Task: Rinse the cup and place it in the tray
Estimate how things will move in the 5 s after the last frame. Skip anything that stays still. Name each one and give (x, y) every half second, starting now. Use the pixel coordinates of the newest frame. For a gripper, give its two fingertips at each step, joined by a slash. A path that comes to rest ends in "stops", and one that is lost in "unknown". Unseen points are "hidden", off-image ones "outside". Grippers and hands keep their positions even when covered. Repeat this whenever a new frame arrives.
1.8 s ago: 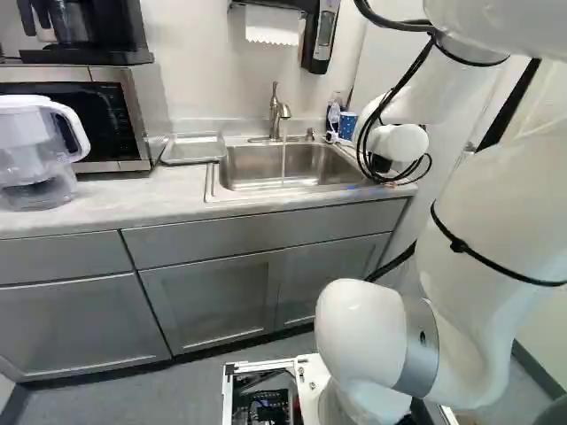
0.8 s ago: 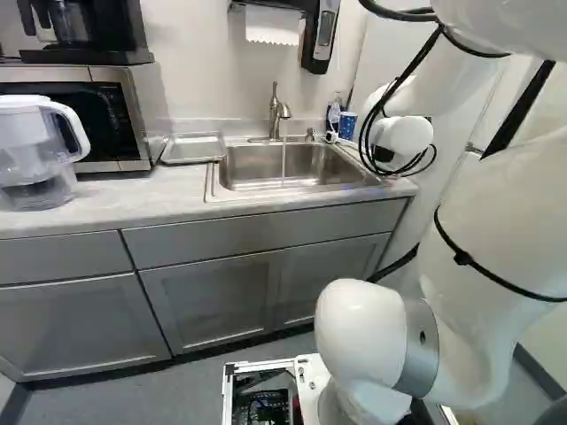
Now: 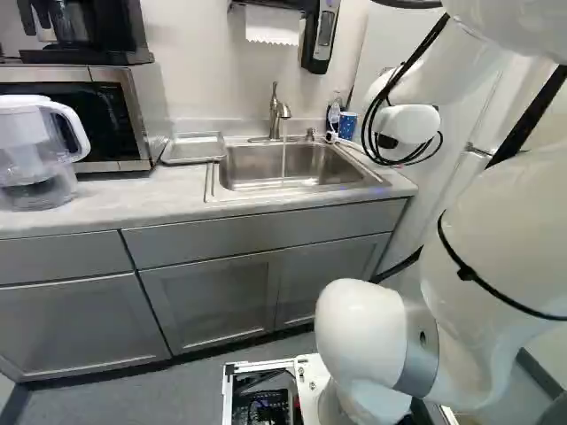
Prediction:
dark blue cup: (390, 127) (375, 126) (361, 125) (347, 127) (336, 132) (325, 137) (313, 144) (301, 151) (292, 154) (282, 154) (282, 154)
robot gripper: (379, 127)/(400, 128) (365, 126)/(386, 127) (350, 125)/(371, 126) (337, 127)/(358, 128) (326, 132)/(347, 132) (315, 137)/(336, 137) (303, 143)/(324, 143) (291, 149)/(312, 149) (281, 151)/(303, 151) (271, 151)/(293, 151) (271, 151)/(293, 151)

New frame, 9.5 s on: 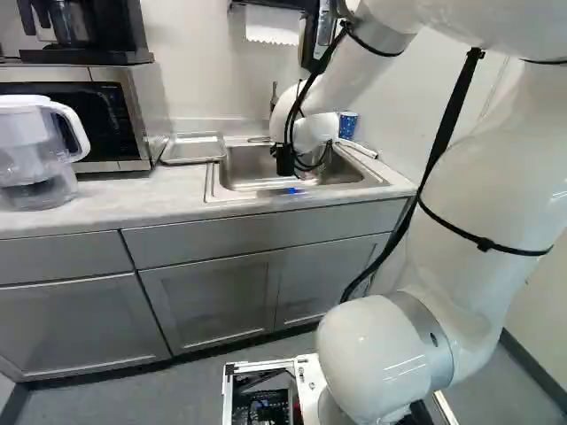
dark blue cup: (285, 154) (285, 154) (275, 155) (265, 151) (255, 142) (251, 132) (247, 122) (240, 113) stops
robot gripper: (275, 151)/(296, 151) (274, 151)/(295, 151) (264, 153)/(286, 153) (253, 148)/(276, 148) (244, 140)/(267, 139) (239, 129)/(262, 128) (235, 119)/(258, 118) (228, 109)/(251, 109) (227, 106)/(250, 109) (228, 103)/(250, 111) (230, 101)/(249, 114)

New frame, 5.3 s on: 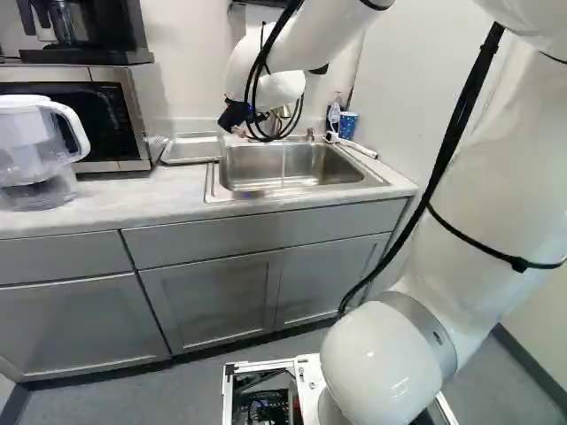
robot gripper: (231, 100)/(247, 117) (234, 98)/(245, 120) (236, 98)/(242, 121) (239, 99)/(239, 122) (241, 100)/(237, 123) (242, 100)/(237, 123) (242, 100)/(237, 123) (242, 100)/(237, 123) (242, 100)/(237, 123) (240, 99)/(239, 122) (237, 98)/(242, 121)

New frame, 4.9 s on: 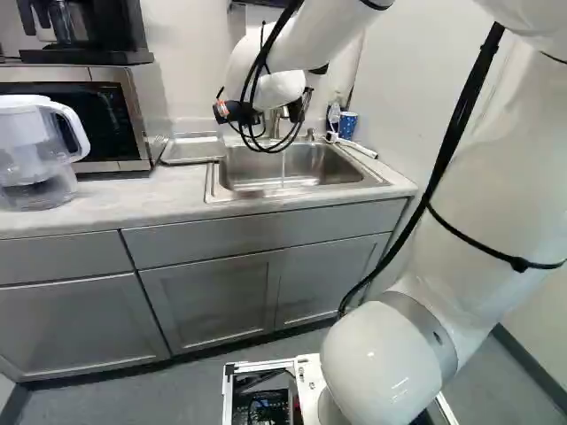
dark blue cup: (237, 110) (237, 110) (238, 110) (238, 110) (238, 111) (238, 111) (233, 110) (225, 107) (217, 107) (211, 115) (206, 123)
robot gripper: (237, 98)/(241, 121) (234, 99)/(244, 119) (232, 100)/(247, 117) (229, 101)/(248, 114) (228, 103)/(250, 111) (227, 106)/(250, 108) (221, 106)/(245, 106) (213, 105)/(236, 105) (205, 106)/(228, 105) (199, 115)/(223, 113) (194, 123)/(217, 122)

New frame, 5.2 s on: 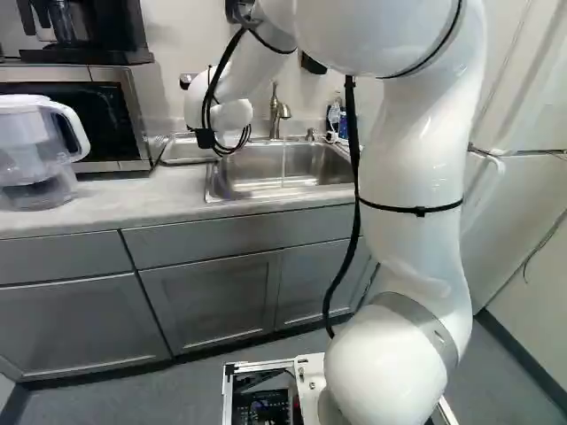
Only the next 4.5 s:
robot gripper: (192, 127)/(215, 125) (189, 133)/(221, 132) (183, 132)/(227, 131) (182, 128)/(227, 126) (181, 118)/(226, 116) (179, 107)/(225, 106) (181, 96)/(228, 94) (192, 88)/(240, 86) (207, 85)/(254, 84) (222, 84)/(269, 82)

